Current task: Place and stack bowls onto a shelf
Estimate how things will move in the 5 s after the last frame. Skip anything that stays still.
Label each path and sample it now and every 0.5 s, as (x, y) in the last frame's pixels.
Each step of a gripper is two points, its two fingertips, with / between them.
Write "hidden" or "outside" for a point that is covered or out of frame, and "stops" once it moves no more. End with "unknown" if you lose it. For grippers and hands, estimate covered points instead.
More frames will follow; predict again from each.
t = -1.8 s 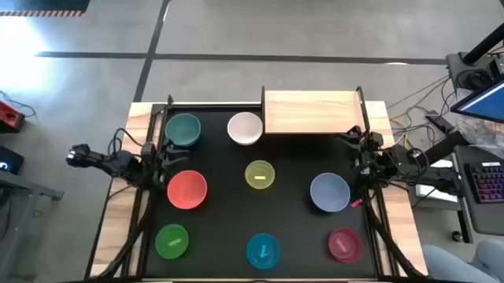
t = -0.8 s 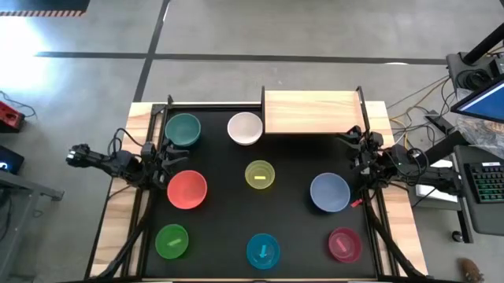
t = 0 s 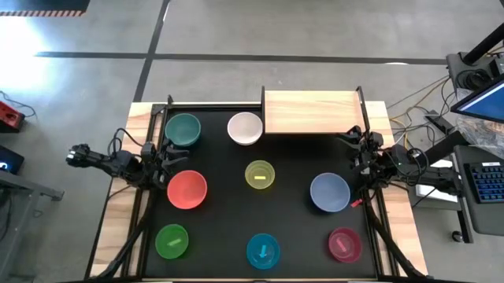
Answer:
right gripper: (335, 138)/(336, 134) (335, 138)/(336, 134) (336, 136)/(337, 133) (337, 135)/(338, 131) (337, 134)/(338, 131) (333, 135)/(334, 132) (327, 142)/(329, 138) (321, 162)/(323, 157) (316, 186)/(317, 179) (313, 208)/(314, 197) (314, 210)/(318, 201)

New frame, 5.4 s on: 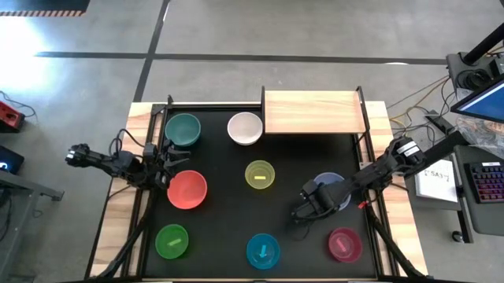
light blue bowl: (331, 193) (329, 193) (323, 165) (329, 135) (338, 113) (346, 107) stops
right gripper: (317, 207)/(320, 204) (315, 207)/(318, 204) (309, 178)/(311, 175) (313, 145)/(316, 142) (322, 121)/(324, 118) (329, 113)/(332, 111) (330, 110)/(333, 107) (330, 109)/(333, 106) (329, 109)/(332, 106) (329, 108)/(334, 104) (329, 108)/(337, 102)

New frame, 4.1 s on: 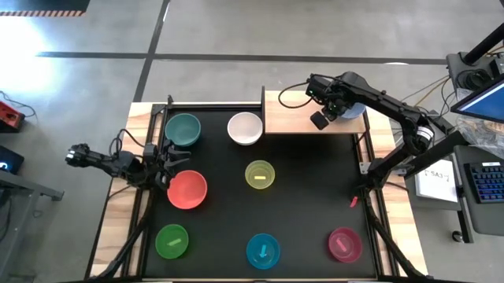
left gripper: (191, 160)/(191, 153) (191, 160)/(191, 153) (191, 160)/(191, 153) (191, 160)/(191, 153) (191, 160)/(191, 153) (190, 158)/(190, 151) (189, 157)/(189, 150) (198, 166)/(198, 159) (194, 182)/(196, 178) (182, 196)/(189, 190) (180, 204)/(187, 194)
right gripper: (328, 108)/(332, 105) (329, 108)/(335, 103) (329, 108)/(338, 101) (329, 106)/(340, 99) (321, 111)/(331, 100) (309, 124)/(315, 110) (299, 137)/(303, 121) (289, 151)/(286, 136) (292, 164)/(281, 152) (296, 171)/(281, 159) (296, 171)/(281, 160)

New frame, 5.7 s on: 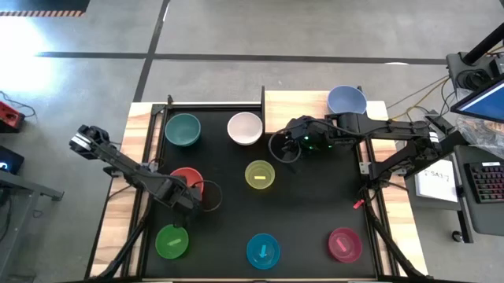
coral red bowl: (185, 186) (214, 201) (219, 237) (236, 219) (244, 217) (244, 218) (244, 219) (247, 219) (252, 219) (256, 219) (262, 199)
left gripper: (182, 204)/(184, 201) (194, 212)/(198, 210) (197, 239)/(200, 236) (216, 221)/(219, 219) (223, 217)/(227, 215) (223, 218)/(227, 215) (222, 219)/(226, 216) (225, 217)/(229, 214) (231, 212)/(234, 209) (232, 211)/(243, 209) (226, 202)/(241, 193)
right gripper: (295, 171)/(281, 160) (295, 171)/(279, 160) (287, 182)/(272, 173) (280, 198)/(265, 193) (280, 206)/(267, 202) (280, 208)/(266, 204) (278, 209)/(266, 204) (279, 210)/(268, 206) (280, 213)/(273, 210) (280, 214)/(276, 211) (279, 204)/(277, 200)

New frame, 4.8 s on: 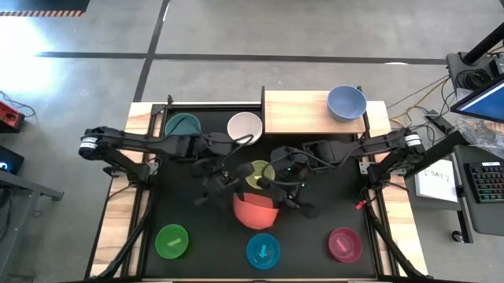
coral red bowl: (256, 210) (272, 183) (303, 127) (332, 91) (341, 92) (346, 93) (346, 95) (346, 96) stops
left gripper: (228, 206)/(243, 200) (223, 196)/(239, 181) (226, 196)/(241, 181) (225, 197)/(239, 182) (225, 195)/(238, 185) (225, 192)/(237, 186) (223, 188)/(235, 183) stops
right gripper: (277, 208)/(274, 205) (282, 197)/(281, 193) (303, 143)/(303, 139) (320, 104)/(323, 101) (326, 101)/(329, 98) (330, 100)/(332, 97) (330, 101)/(332, 98) (330, 102)/(332, 99) (330, 103)/(333, 100) (330, 104)/(335, 100) (329, 106)/(339, 99)

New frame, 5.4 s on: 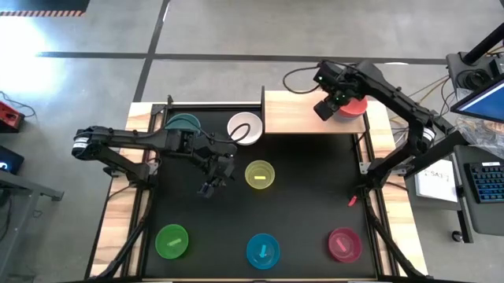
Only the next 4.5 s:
white bowl: (245, 128) (245, 128) (245, 128) (244, 128) (241, 130) (237, 140) (234, 166) (229, 187) (236, 192) (238, 193)
left gripper: (224, 186)/(235, 180) (218, 169)/(228, 160) (224, 150)/(234, 144) (226, 138)/(234, 135) (225, 137)/(229, 136) (220, 145)/(223, 143) (210, 167)/(214, 164) (206, 180)/(210, 178) (215, 185)/(219, 183) (218, 185)/(222, 183)
right gripper: (330, 103)/(342, 95) (328, 101)/(340, 93) (321, 112)/(333, 102) (320, 115)/(331, 104) (319, 115)/(330, 104) (316, 120)/(325, 108) (303, 143)/(298, 129) (287, 169)/(272, 163) (279, 177)/(264, 171) (279, 185)/(265, 180)

